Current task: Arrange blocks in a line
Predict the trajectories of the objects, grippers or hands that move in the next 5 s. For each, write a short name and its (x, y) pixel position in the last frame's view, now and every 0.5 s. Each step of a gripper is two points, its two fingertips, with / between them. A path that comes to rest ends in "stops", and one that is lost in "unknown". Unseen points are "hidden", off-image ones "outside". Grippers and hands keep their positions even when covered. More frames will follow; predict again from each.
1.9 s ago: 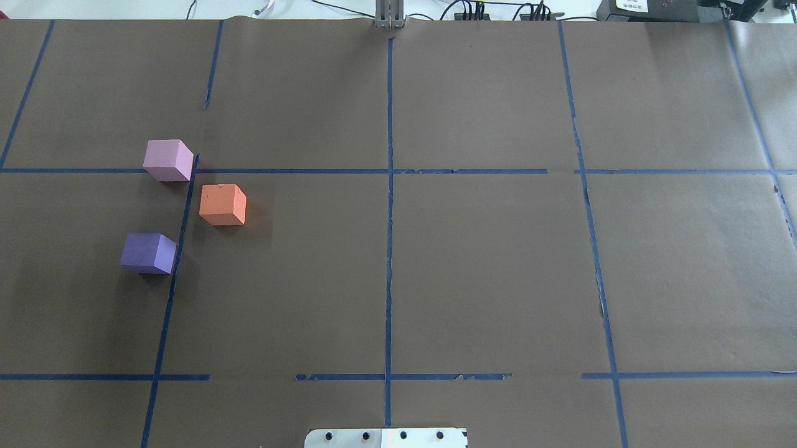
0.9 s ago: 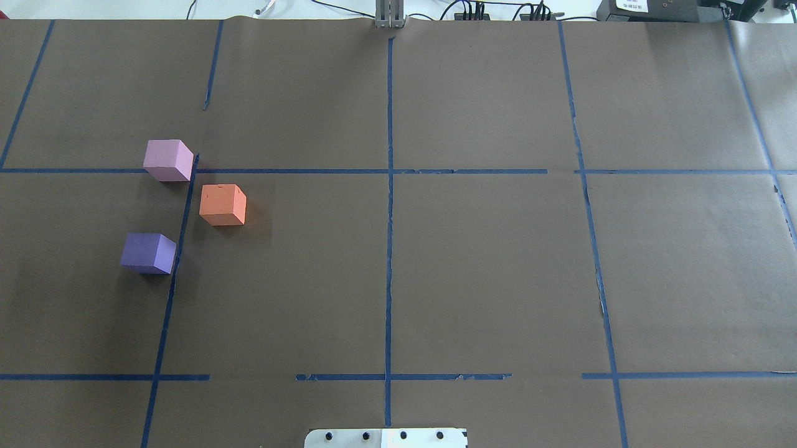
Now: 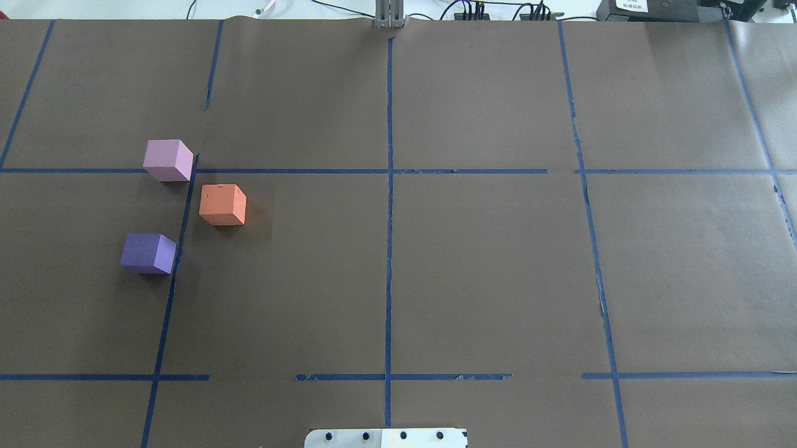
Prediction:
orange block: (223, 204) (223, 204) (223, 204) (223, 204) (223, 204) (223, 204) (223, 204) (223, 204) (223, 204) (224, 203) (196, 181)
robot's left gripper: outside (75, 131)/(120, 125) (168, 176)/(213, 172) (192, 200)/(236, 194) (194, 202)/(238, 195) (195, 209)/(240, 203) (199, 210)/(243, 205) (197, 207)/(241, 203) (199, 206)/(240, 203) (208, 205)/(237, 203) (183, 178)/(211, 178)

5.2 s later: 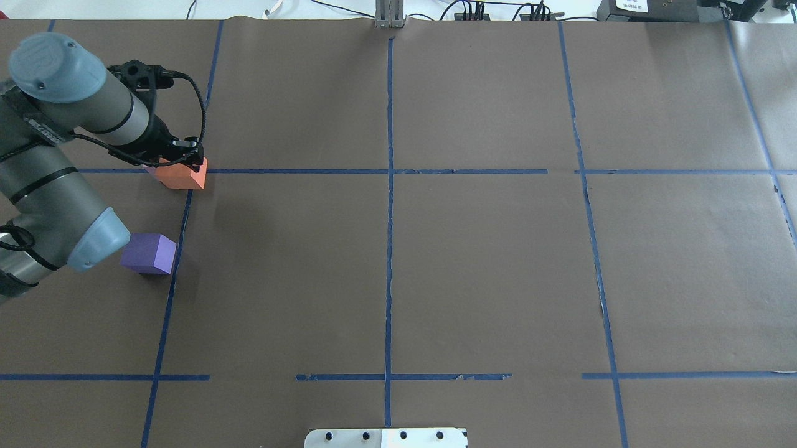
orange block: (179, 168) (137, 170) (136, 177) (142, 183) (149, 187) (156, 190) (160, 193) (160, 195) stops
robot's left gripper: (155, 164)/(184, 166) (117, 168)/(147, 170) (121, 179)/(150, 181) (126, 181)/(154, 182) (130, 182)/(158, 182) (139, 187)/(166, 186) (144, 193)/(171, 192) (142, 195)/(169, 194) stops

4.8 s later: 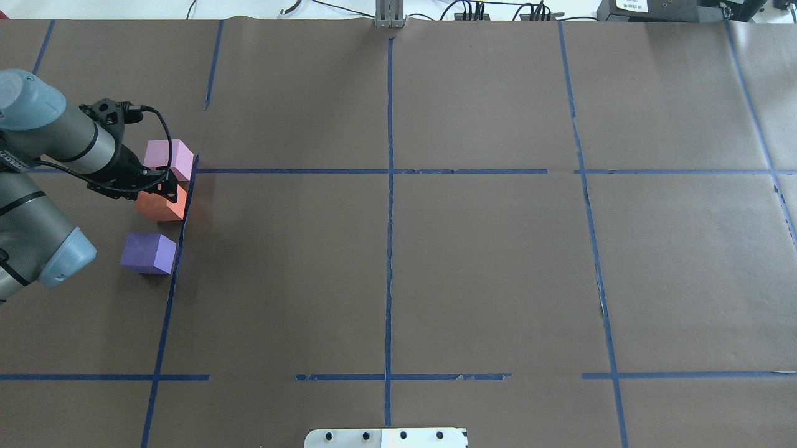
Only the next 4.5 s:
robot's left gripper: (145, 200)/(171, 198) (144, 201)/(171, 200) (136, 201)/(176, 199) (141, 196)/(185, 194) (122, 182)/(168, 180) (44, 155)/(93, 157) outside outside outside outside

